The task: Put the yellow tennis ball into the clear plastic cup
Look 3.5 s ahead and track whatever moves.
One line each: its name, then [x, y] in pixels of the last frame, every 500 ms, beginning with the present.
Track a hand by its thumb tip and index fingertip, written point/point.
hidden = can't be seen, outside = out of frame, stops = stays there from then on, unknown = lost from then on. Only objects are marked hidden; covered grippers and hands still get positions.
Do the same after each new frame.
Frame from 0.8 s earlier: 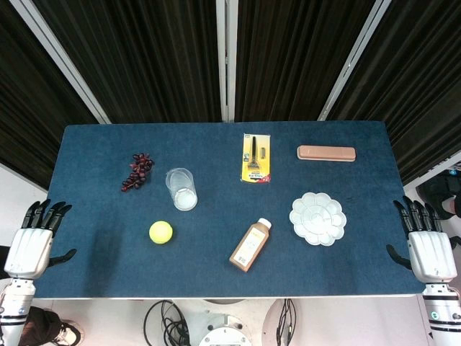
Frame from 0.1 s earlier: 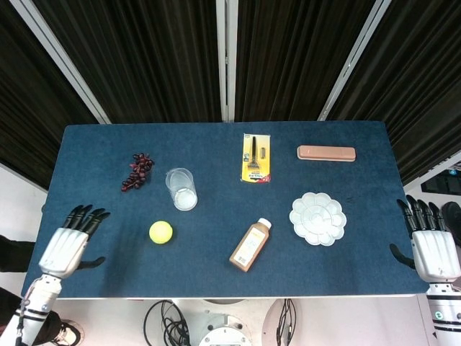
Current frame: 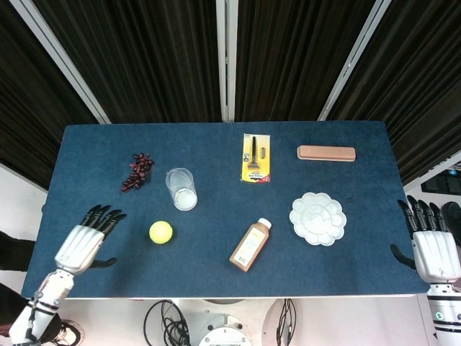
yellow tennis ball: [161, 232] [161, 232] [160, 234] [156, 223] [153, 191] [170, 180] [178, 186] [182, 197]
left robot hand: [116, 259]/[126, 215] [151, 254]/[168, 216] [154, 252]/[169, 221] [154, 238]/[165, 212] [155, 205]/[161, 178] [172, 193]/[178, 166] [178, 193]/[185, 159] [178, 197]/[188, 150]
right robot hand: [392, 245]/[398, 200] [400, 243]/[408, 200] [403, 242]/[411, 200] [406, 241]/[413, 200] stops

